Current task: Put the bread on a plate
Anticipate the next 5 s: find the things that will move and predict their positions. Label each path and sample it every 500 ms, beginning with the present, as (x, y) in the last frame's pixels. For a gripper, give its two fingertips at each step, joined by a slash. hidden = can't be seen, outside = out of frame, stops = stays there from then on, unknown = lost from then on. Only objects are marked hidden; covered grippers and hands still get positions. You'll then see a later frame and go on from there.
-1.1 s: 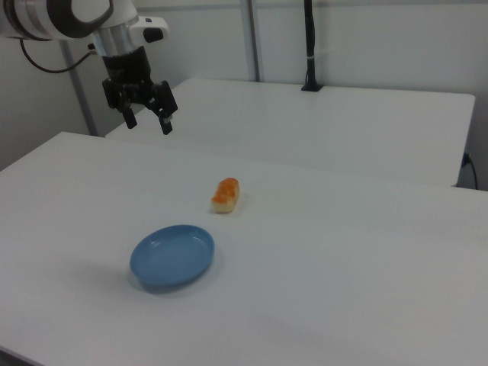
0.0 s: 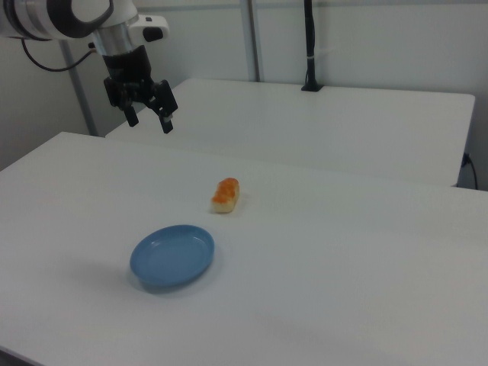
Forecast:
gripper: (169, 131)/(138, 126) (168, 131)/(137, 126) (167, 132)/(135, 128) (166, 135)/(132, 132) (194, 152)/(162, 148) (231, 175)/(202, 174) (243, 193)/(214, 195) (232, 189)/(204, 190) (229, 195)/(202, 194) (234, 197)/(209, 197) (228, 200)/(220, 200)

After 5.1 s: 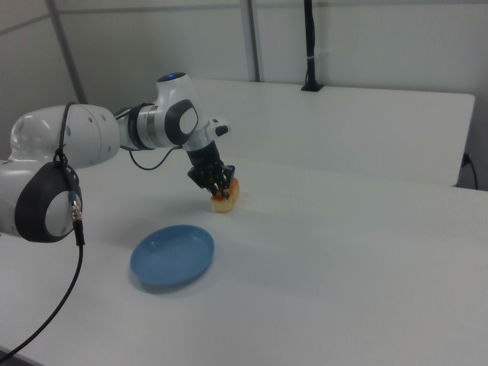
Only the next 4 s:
bread roll: (225, 194) (205, 176) (185, 163) (168, 186) (171, 215) (174, 244) (169, 251) stops
gripper: (228, 199)/(220, 200) (224, 181)/(215, 181) (186, 161)/(177, 161) (169, 188)/(160, 187) (169, 213)/(161, 212) (173, 227)/(157, 226) (176, 223)/(156, 222) (188, 146)/(161, 146) (192, 125)/(163, 121)

